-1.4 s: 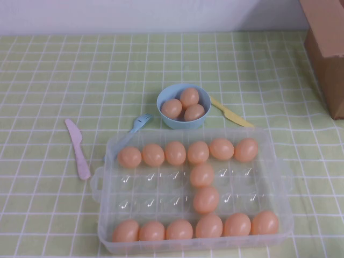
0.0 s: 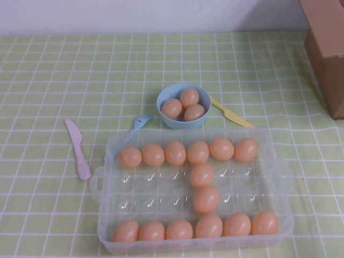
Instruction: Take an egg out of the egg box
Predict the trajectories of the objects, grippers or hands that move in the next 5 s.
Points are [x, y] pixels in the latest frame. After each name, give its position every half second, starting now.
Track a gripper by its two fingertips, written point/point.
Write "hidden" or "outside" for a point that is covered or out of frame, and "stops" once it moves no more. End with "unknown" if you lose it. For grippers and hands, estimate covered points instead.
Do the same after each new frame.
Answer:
robot's right gripper: outside outside outside [330, 172]/[330, 172] [256, 167]/[256, 167] [202, 180]/[223, 171] [191, 198]/[218, 188] [194, 201]/[215, 194] [209, 142]/[213, 140] [197, 187]/[222, 175] [193, 199]/[216, 189]

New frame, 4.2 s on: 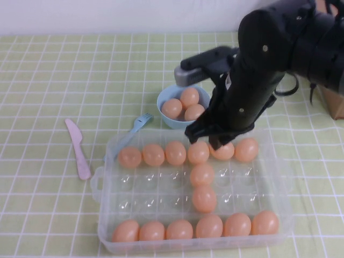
brown egg: [204, 199] [205, 199] [205, 199] [208, 187] [213, 95] [207, 99] [202, 103] [198, 107] stops
brown egg: [195, 113] [195, 113] [195, 113] hidden [195, 113] [192, 113] [189, 113] stops
robot's right gripper: [214, 144]/[219, 141] [194, 193]/[219, 182] [195, 199]/[214, 191] [196, 187]/[215, 179] [202, 93]/[220, 85] [178, 107]/[193, 100] [174, 97]/[194, 89] [191, 75]/[191, 74] [258, 106]/[258, 106] [310, 157]/[311, 156] outside

